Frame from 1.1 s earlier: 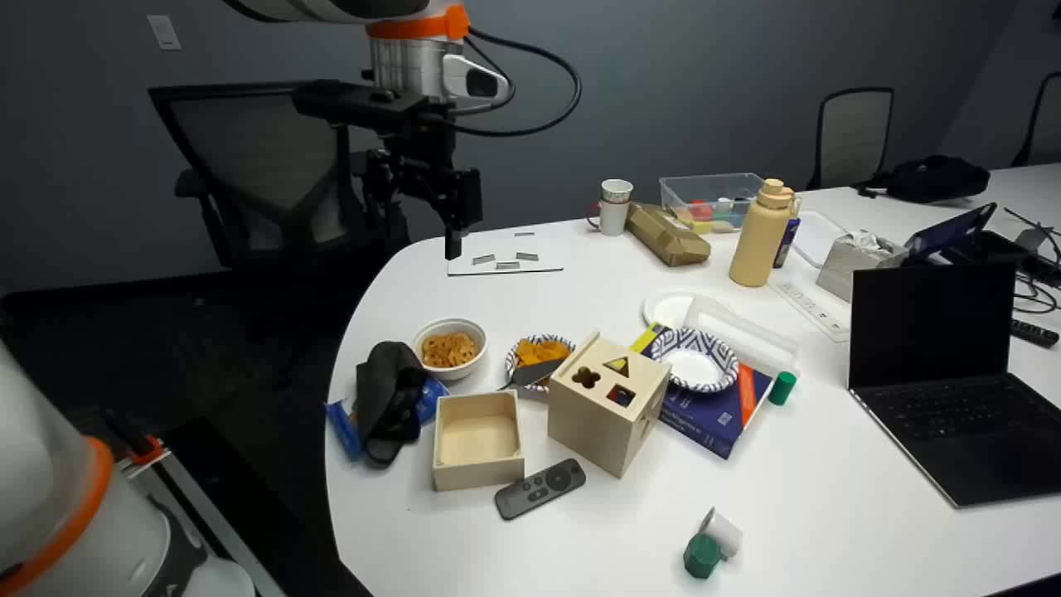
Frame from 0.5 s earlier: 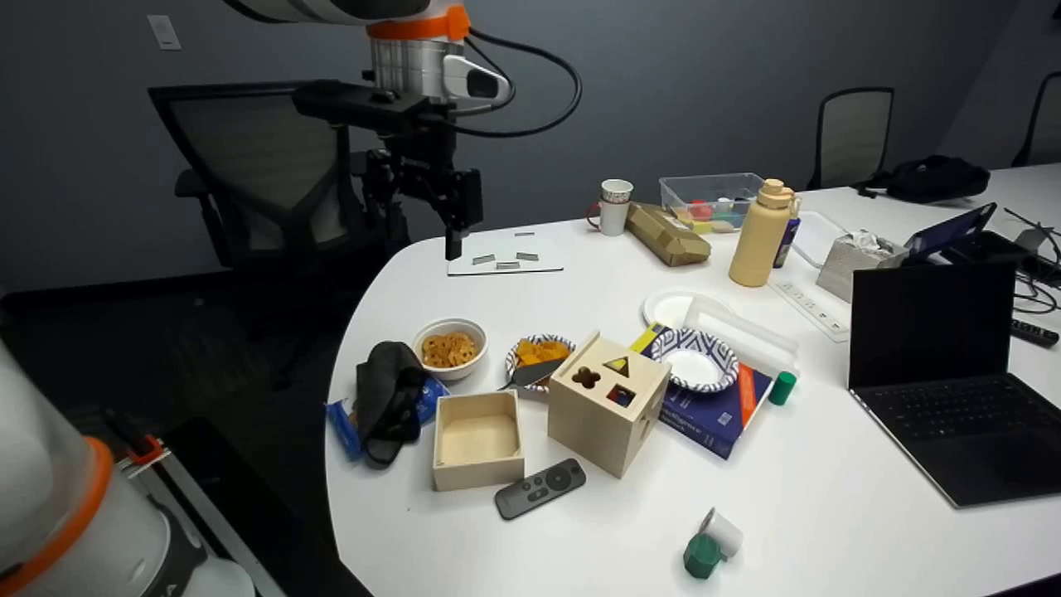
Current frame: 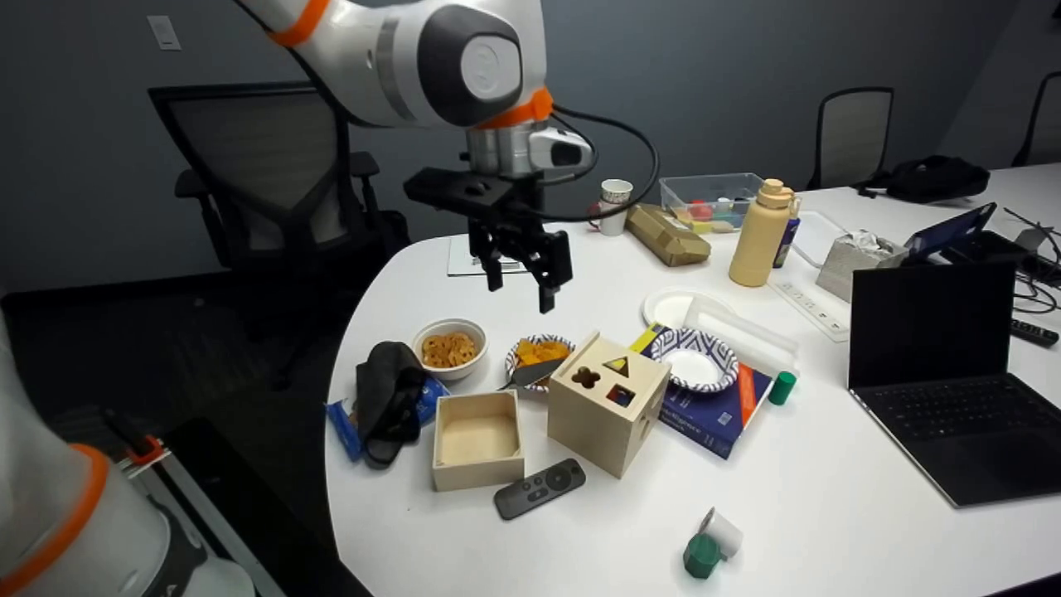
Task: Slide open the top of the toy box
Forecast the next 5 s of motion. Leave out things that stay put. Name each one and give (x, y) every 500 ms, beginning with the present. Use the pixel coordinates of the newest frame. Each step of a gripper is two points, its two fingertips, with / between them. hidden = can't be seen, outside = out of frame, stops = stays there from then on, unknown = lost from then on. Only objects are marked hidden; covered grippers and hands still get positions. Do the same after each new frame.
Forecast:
wooden lid with shape cutouts: (612, 375) (612, 375) (612, 375) (612, 375) (612, 375) (612, 374) (617, 368) (624, 360) (629, 354) stops
gripper: (546, 309)/(498, 290) (595, 365)/(550, 345) (613, 386)/(572, 367) (617, 393)/(578, 375) (619, 396)/(582, 379) (626, 395)/(589, 379) (632, 393)/(595, 377) (642, 386)/(605, 370) (649, 379)/(612, 363) (654, 369)/(617, 355) (651, 359)/(613, 348)

